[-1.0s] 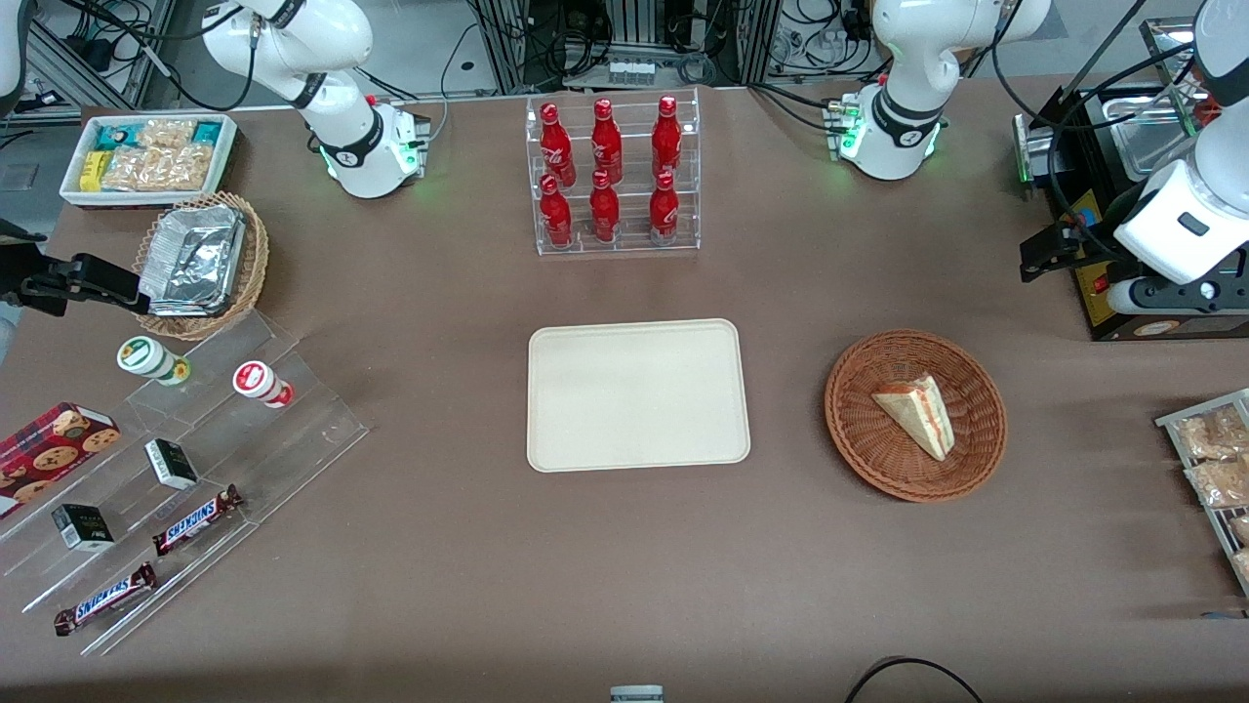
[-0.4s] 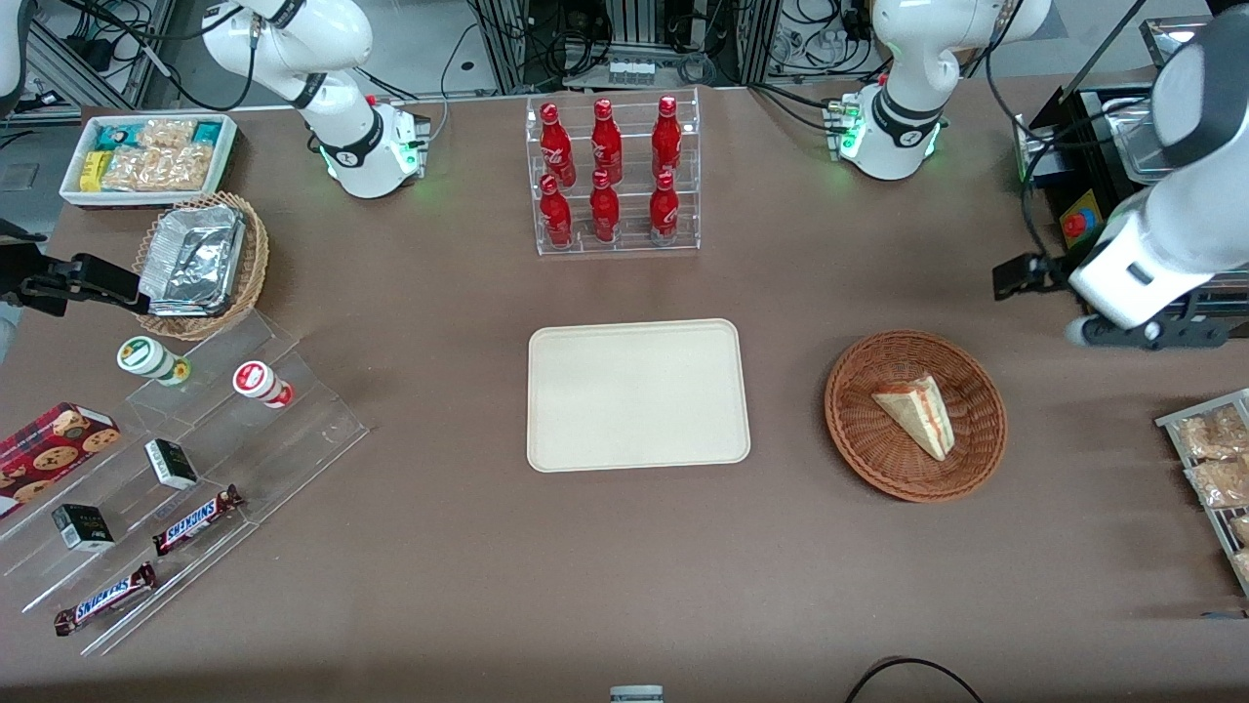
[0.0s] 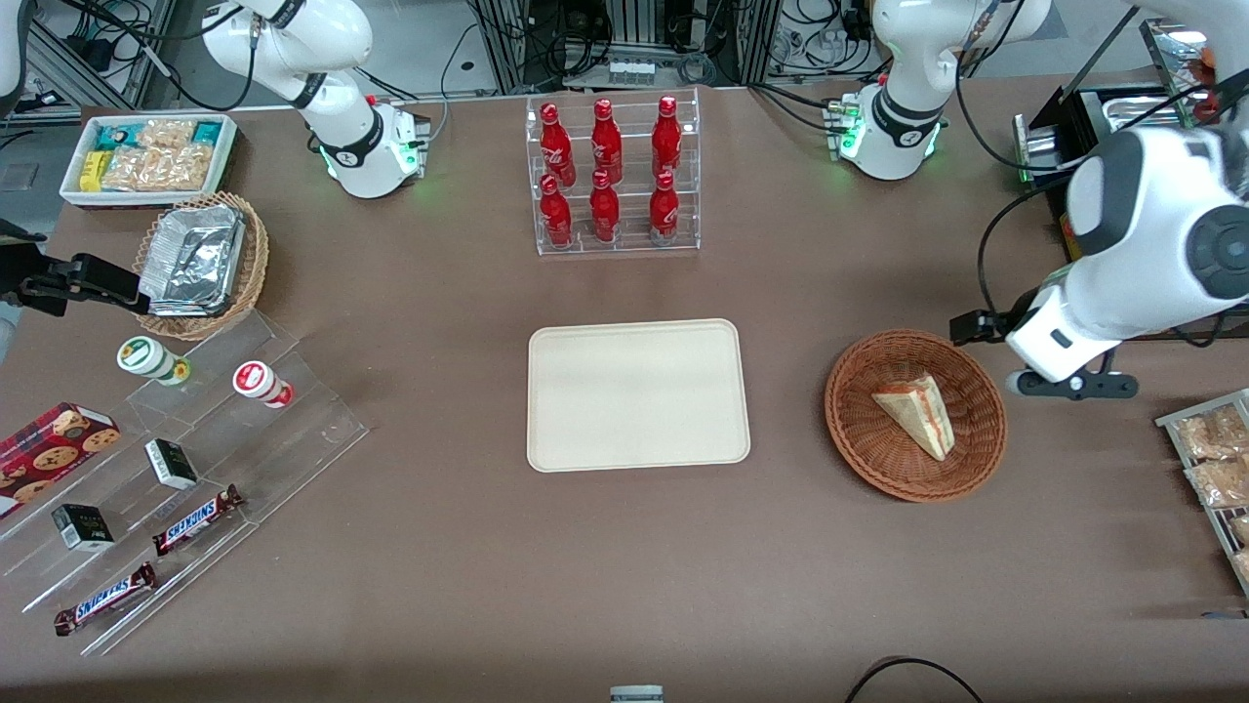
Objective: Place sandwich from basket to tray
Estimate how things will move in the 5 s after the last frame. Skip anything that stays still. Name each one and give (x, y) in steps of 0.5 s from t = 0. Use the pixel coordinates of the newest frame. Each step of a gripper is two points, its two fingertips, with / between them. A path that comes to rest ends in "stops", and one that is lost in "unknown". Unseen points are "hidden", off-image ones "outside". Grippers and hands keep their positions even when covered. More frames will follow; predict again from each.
triangular sandwich: (917, 414) (917, 414) (917, 414) (917, 414) (918, 413) (922, 407) (894, 409) (805, 428) (701, 421) (643, 404) (638, 400)
gripper: (959, 339)/(1025, 340) (931, 374)/(989, 367) (915, 405)/(951, 367) (908, 406)/(939, 367) (899, 415)/(928, 377) (908, 394)/(920, 381) (903, 381)/(911, 376) (802, 396)/(811, 394) (701, 395)/(710, 393) (639, 373)/(648, 372) (631, 373)/(640, 371)

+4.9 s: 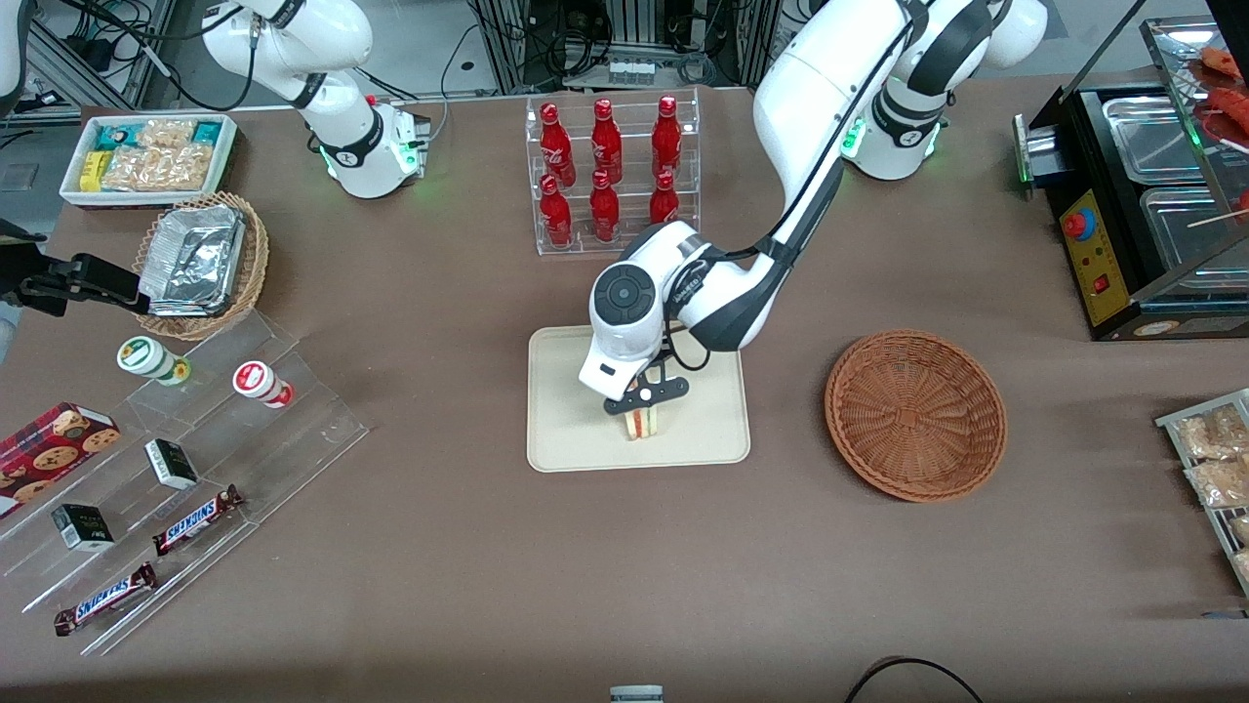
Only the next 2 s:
gripper: (631, 373)/(639, 370) (615, 384)/(651, 372) (638, 394)/(694, 379) (767, 415)/(830, 401) (882, 389)/(950, 381)

